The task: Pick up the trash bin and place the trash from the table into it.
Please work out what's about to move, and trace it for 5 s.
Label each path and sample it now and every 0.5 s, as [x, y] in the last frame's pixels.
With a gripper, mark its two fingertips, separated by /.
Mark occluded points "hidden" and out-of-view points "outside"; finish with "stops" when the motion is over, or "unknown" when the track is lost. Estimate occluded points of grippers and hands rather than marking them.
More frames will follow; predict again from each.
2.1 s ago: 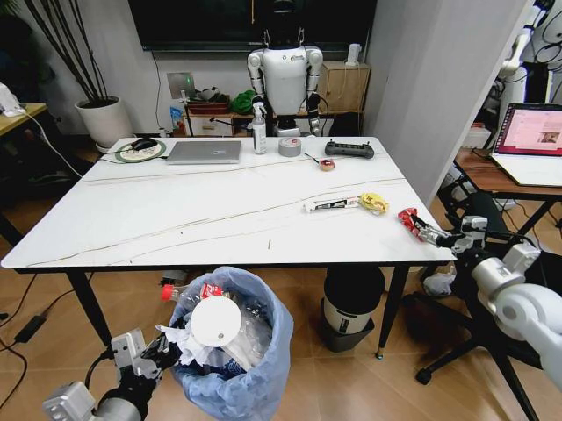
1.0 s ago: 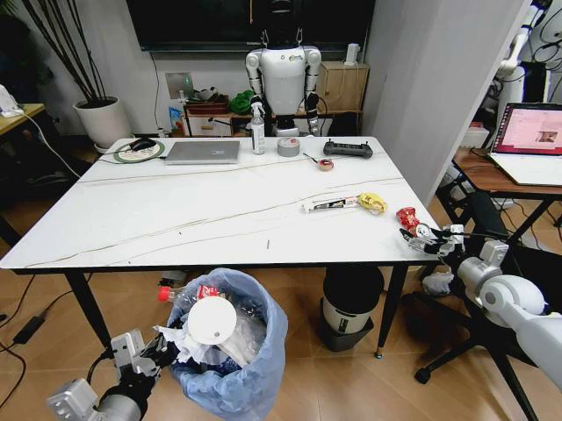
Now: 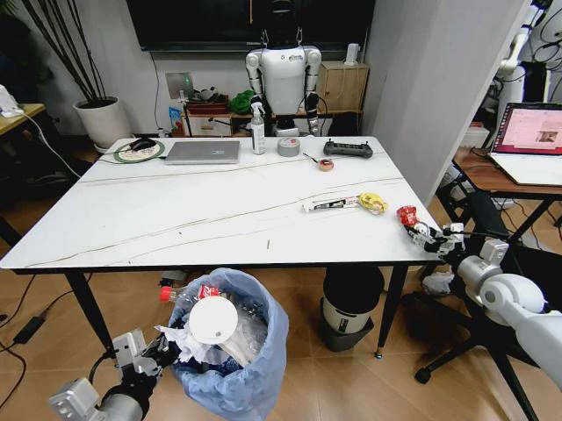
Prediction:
trash bin with blue liner: [229, 344] [233, 343] [233, 342] [235, 342] [239, 343] [243, 345] [240, 344] [237, 342] [235, 340] stops
crushed red soda can: [412, 221] [401, 193] [355, 193] [306, 230] [280, 249] [254, 240] [228, 257] [230, 265] [237, 276] [243, 279] [244, 279]
robot's left gripper: [179, 322]/[179, 322] [182, 321]/[182, 321] [181, 318]/[181, 318] [183, 318]/[183, 318] [190, 321]/[190, 321] [195, 320]/[195, 320] [191, 317]/[191, 317] [187, 316]/[188, 316] [185, 315]/[185, 314] stops
robot's right gripper: [421, 226]/[409, 227] [414, 203]/[403, 206] [367, 184]/[356, 193] [311, 243]/[304, 259] [302, 254]/[297, 273] [265, 236]/[258, 253] [242, 256]/[236, 274] [243, 263]/[238, 280] [250, 274]/[245, 292] [258, 278]/[253, 296] [257, 277]/[253, 296]

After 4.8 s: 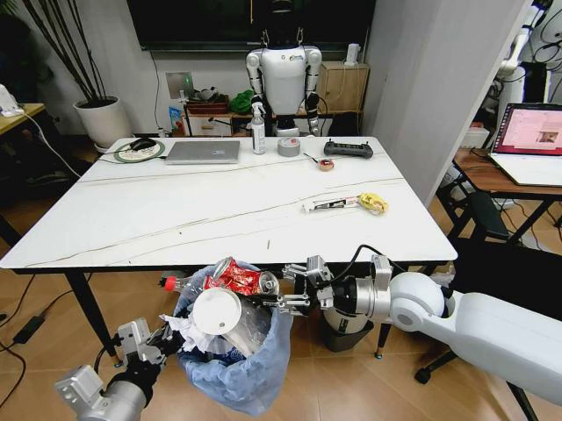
crushed red soda can: [244, 279] [242, 281] [238, 292] [243, 298] [248, 303] [252, 308] [251, 306] stops
robot's right gripper: [258, 278]/[253, 296] [256, 278]/[252, 296] [257, 274]/[251, 299] [259, 267]/[252, 296] [312, 202]/[294, 222] [348, 182]/[326, 193] [343, 176]/[322, 186] [339, 184]/[323, 202] [336, 189]/[323, 209] [332, 191]/[320, 211] [324, 196]/[316, 210]

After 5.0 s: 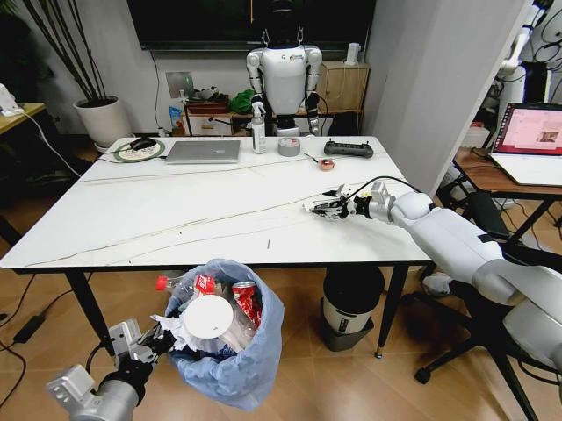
long black-and-white package: [332, 204] [328, 203] [322, 199] [307, 174] [288, 170] [264, 197] [240, 224] [225, 240] [209, 257] [209, 265] [211, 274]
robot's right gripper: [324, 196]/[316, 210] [320, 202]/[318, 205] [309, 197]/[308, 197] [292, 162]/[292, 162] [287, 147]/[287, 147] [269, 180]/[269, 180] [233, 205]/[233, 205] [200, 223]/[200, 223] [190, 237]/[190, 237] [192, 250]/[192, 250] [195, 259]/[195, 259]

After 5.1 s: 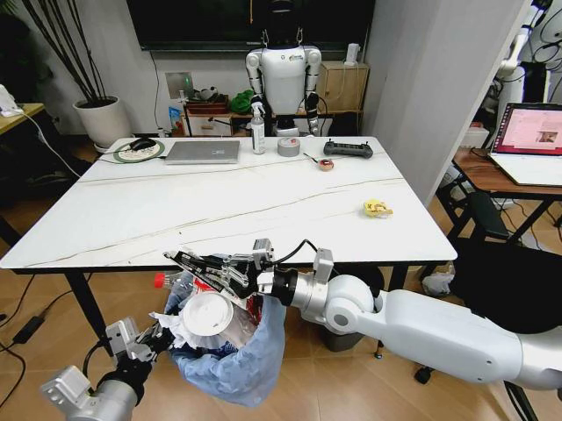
trash bin with blue liner: [225, 332] [225, 332] [225, 332] [225, 332] [222, 335] [215, 338] stops
crushed red soda can: [250, 301] [250, 301] [250, 302] [249, 302] [245, 303] [240, 307] stops
long black-and-white package: [212, 276] [215, 278] [209, 284] [221, 286] [223, 292] [216, 294] stops
robot's left gripper: [175, 309]/[175, 309] [176, 309]/[176, 309] [175, 309]/[175, 309] [175, 309]/[175, 309] [172, 315]/[172, 315] [164, 316]/[164, 316] stops
robot's right gripper: [196, 261]/[196, 261] [200, 261]/[200, 261] [200, 260]/[196, 266] [207, 252]/[193, 277] [236, 209]/[217, 235] [313, 173]/[292, 185] [352, 185]/[331, 196] [371, 193]/[351, 205] [376, 197]/[357, 209] [372, 202]/[361, 209] [368, 207]/[368, 208]

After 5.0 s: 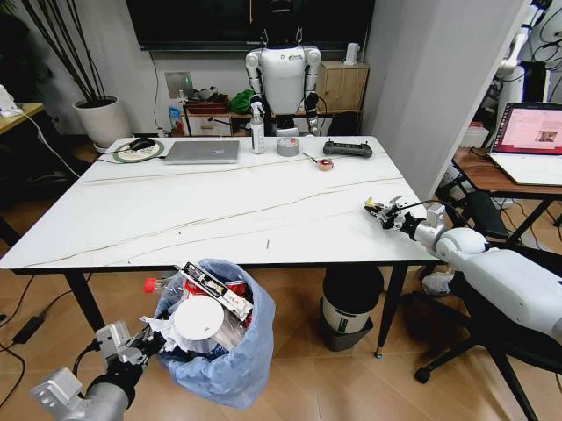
yellow snack wrapper: [376, 206] [371, 198] [318, 189] [260, 212] [221, 240] [199, 262] [202, 275] [204, 284] [203, 293] [201, 297] [201, 298]
robot's right gripper: [368, 207]/[368, 208] [363, 200]/[363, 200] [314, 190]/[314, 190] [243, 215]/[243, 215] [206, 249]/[206, 250] [190, 273]/[190, 273] [192, 286]/[192, 286] [197, 288]/[195, 295] [196, 283]/[192, 306] [202, 278]/[195, 315] [205, 258]/[196, 300]

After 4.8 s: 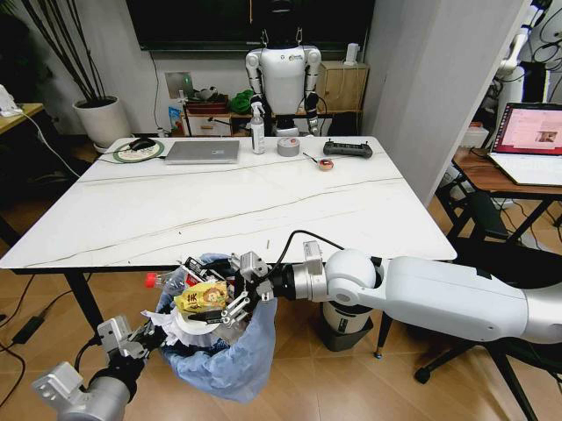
trash bin with blue liner: [217, 328] [217, 330] [217, 333] [216, 334] [214, 335] [211, 337] [207, 339] [201, 341] [190, 342] [183, 338] [187, 337]
crushed red soda can: hidden hidden [240, 302] [239, 303] [238, 305] [236, 307] [233, 309] [229, 312] [219, 316] stops
long black-and-white package: [217, 287] [217, 289] [218, 291] [217, 292] [216, 293] [213, 294] [210, 295] [205, 297] [196, 299] [189, 297] [192, 296]
yellow snack wrapper: [201, 297] [202, 300] [203, 302] [202, 304] [201, 305] [199, 308] [196, 310] [193, 313] [186, 316] stops
robot's left gripper: [167, 309]/[167, 308] [169, 311]/[169, 311] [166, 313]/[166, 313] [161, 311]/[161, 311] [162, 313]/[163, 313] [161, 314]/[161, 314] [158, 312]/[158, 312] [152, 318]/[153, 318] [142, 321]/[143, 321] [133, 318]/[133, 318] [139, 319]/[139, 319]
robot's right gripper: [202, 271]/[195, 314] [242, 199]/[229, 231] [355, 173]/[336, 190] [452, 176]/[423, 186] [509, 196]/[475, 203] [519, 235]/[483, 243] [511, 261]/[475, 271] stops

